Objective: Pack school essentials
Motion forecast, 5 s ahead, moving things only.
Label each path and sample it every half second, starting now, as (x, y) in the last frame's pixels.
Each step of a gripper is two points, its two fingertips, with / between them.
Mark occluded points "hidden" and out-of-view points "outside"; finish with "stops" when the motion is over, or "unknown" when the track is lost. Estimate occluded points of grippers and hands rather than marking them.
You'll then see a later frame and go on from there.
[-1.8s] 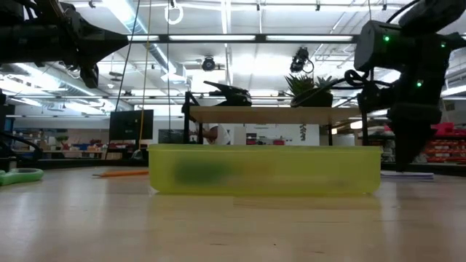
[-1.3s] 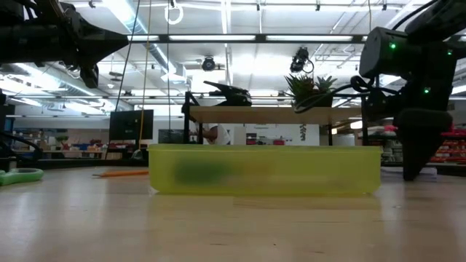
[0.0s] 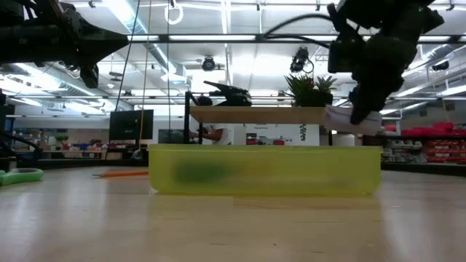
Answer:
white notepad: (352, 121) (305, 119) (309, 133) (314, 147) (317, 166) (296, 179) (288, 186) stops
robot's right gripper: (352, 123)/(349, 134) (305, 122)/(301, 133) (308, 157)/(301, 160) (313, 157)/(304, 161) (322, 152)/(308, 161) (318, 131)/(305, 144) (345, 125)/(327, 138) (398, 149)/(367, 151) (441, 149)/(419, 151) outside outside

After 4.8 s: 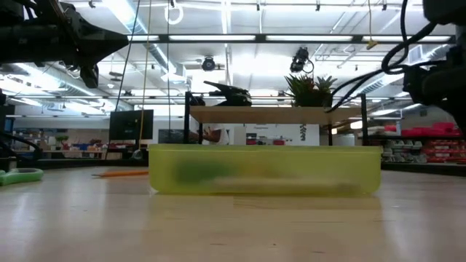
red eraser: hidden hidden hidden hidden hidden (410, 94) (380, 67) (349, 41) (319, 14) (301, 72) (283, 130)
robot's right gripper: outside outside outside outside outside (406, 95)/(410, 98) (362, 40)/(365, 48) outside/(346, 5) (317, 8)/(320, 17) (296, 76)/(296, 83) (285, 127)/(281, 129)

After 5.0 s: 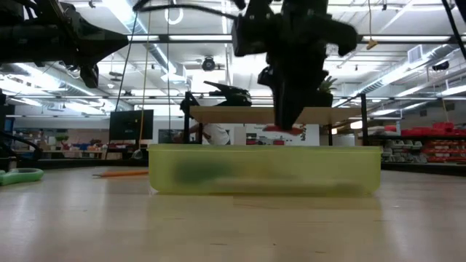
red eraser: (283, 130) (290, 158) hidden hidden hidden hidden hidden hidden hidden hidden hidden
robot's right gripper: (285, 127)/(281, 129) (302, 169)/(298, 167) (296, 168)/(290, 165) (292, 153)/(286, 151) (270, 50)/(270, 58) outside outside outside outside outside outside

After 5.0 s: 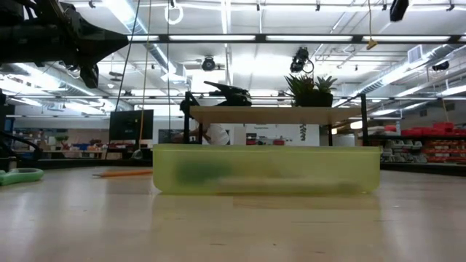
robot's left gripper: (129, 42)/(128, 39) (128, 42)/(128, 39) (128, 42)/(128, 39) (128, 41)/(127, 38) (129, 44)/(128, 40) (131, 64)/(131, 57) (131, 64)/(131, 56) (124, 70)/(125, 65) (116, 127)/(125, 122) (137, 150)/(147, 148) (157, 159)/(169, 157)
robot's right gripper: outside (360, 0)/(359, 5) (357, 23)/(356, 28) (355, 36)/(354, 41) (352, 60)/(351, 63) stops

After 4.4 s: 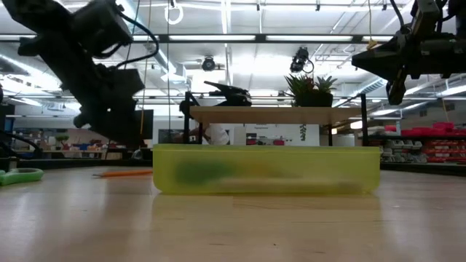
orange pencil: (142, 172) (142, 172) (142, 172) (142, 172) (141, 172) (137, 171) (140, 163) (157, 136) (204, 110) (251, 120) (267, 130)
robot's left gripper: (133, 146)/(143, 143) (152, 155)/(164, 154) (165, 163)/(175, 162) (162, 175)/(171, 174) (160, 179)/(161, 179) (161, 177)/(162, 177) (169, 165)/(170, 165) (182, 140)/(183, 140) (241, 96)/(242, 95) (305, 130)/(306, 128) (309, 138)/(311, 135)

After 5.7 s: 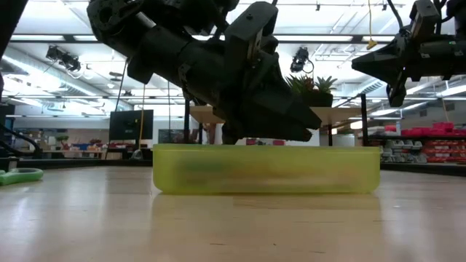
robot's left gripper: (309, 137)/(318, 125) (273, 103)/(282, 88) (150, 113)/(149, 98) (32, 152)/(7, 148) (17, 154)/outside (13, 154)/outside (25, 165)/outside (30, 161)/outside (18, 176)/outside (6, 187)/outside (6, 185)/outside

